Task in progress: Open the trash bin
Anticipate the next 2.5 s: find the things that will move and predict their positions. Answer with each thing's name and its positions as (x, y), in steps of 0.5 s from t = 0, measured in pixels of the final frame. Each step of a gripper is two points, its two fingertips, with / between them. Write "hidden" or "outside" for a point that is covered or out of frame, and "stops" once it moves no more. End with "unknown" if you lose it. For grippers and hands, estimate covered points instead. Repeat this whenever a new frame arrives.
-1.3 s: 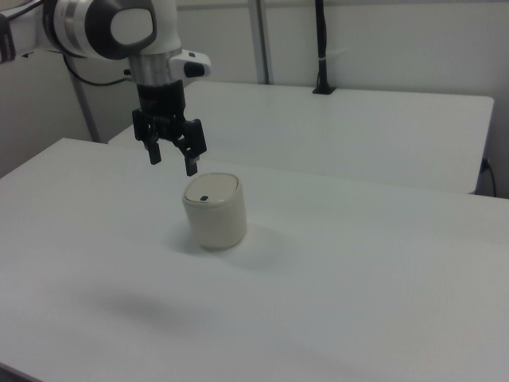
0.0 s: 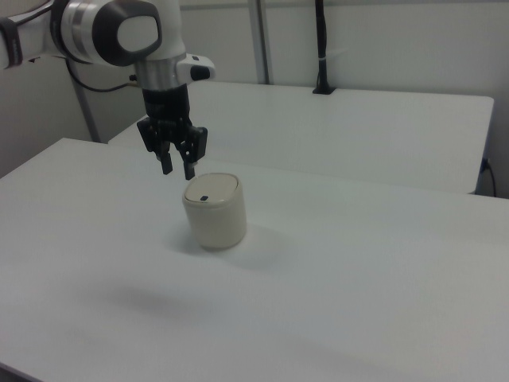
cream trash bin lid: (212, 188) (212, 188) (212, 188) (212, 183) (214, 171) (216, 160)
gripper: (192, 177)/(169, 172) (200, 172)/(200, 172) (207, 177)/(207, 177) (212, 186)/(211, 186) (208, 185)/(208, 185) (197, 165)/(177, 160)

